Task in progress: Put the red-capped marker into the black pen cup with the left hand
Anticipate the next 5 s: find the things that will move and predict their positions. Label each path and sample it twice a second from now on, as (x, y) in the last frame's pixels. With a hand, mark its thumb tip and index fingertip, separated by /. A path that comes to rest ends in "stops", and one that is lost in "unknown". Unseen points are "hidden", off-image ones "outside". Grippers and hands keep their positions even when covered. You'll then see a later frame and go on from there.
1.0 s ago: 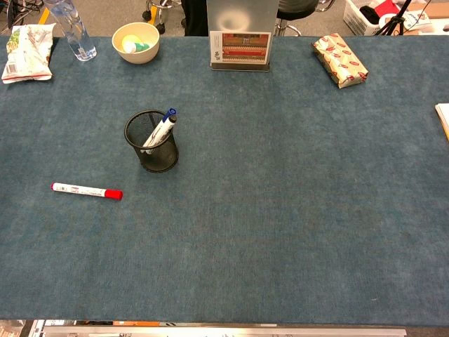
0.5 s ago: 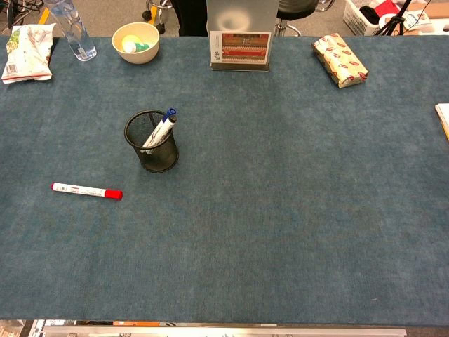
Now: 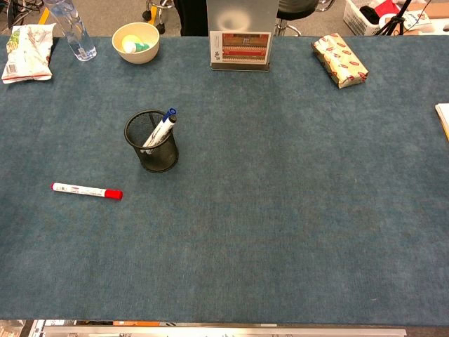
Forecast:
red-capped marker: (86, 191) (86, 191) (86, 191) (86, 191) (86, 191) (86, 191) (86, 191) (86, 192) (82, 179) (76, 149) (95, 129)
left robot hand: outside (27, 195)/(38, 173) (55, 194)/(68, 175) (69, 192)/(81, 174) (76, 195)/(88, 178) (77, 196)/(87, 181) (77, 197)/(86, 185) (76, 194)/(84, 186) (72, 181)/(80, 174) (65, 152)/(74, 143) (84, 136)/(92, 124)

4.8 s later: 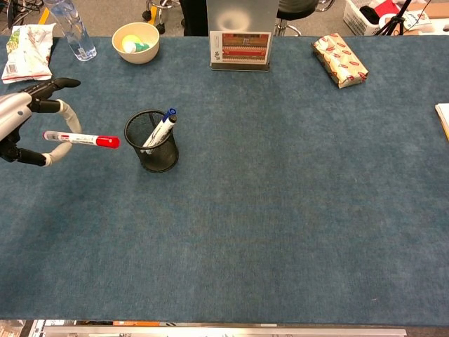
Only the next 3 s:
red-capped marker: (81, 139) (116, 114) (138, 93) (143, 90) (155, 101) (152, 140) (156, 142)
left robot hand: (69, 144)/(78, 133) (105, 124)/(112, 111) (128, 107)/(134, 93) (136, 109)/(139, 94) (148, 122)/(151, 107) (162, 151)/(163, 103) (139, 134)/(137, 72)

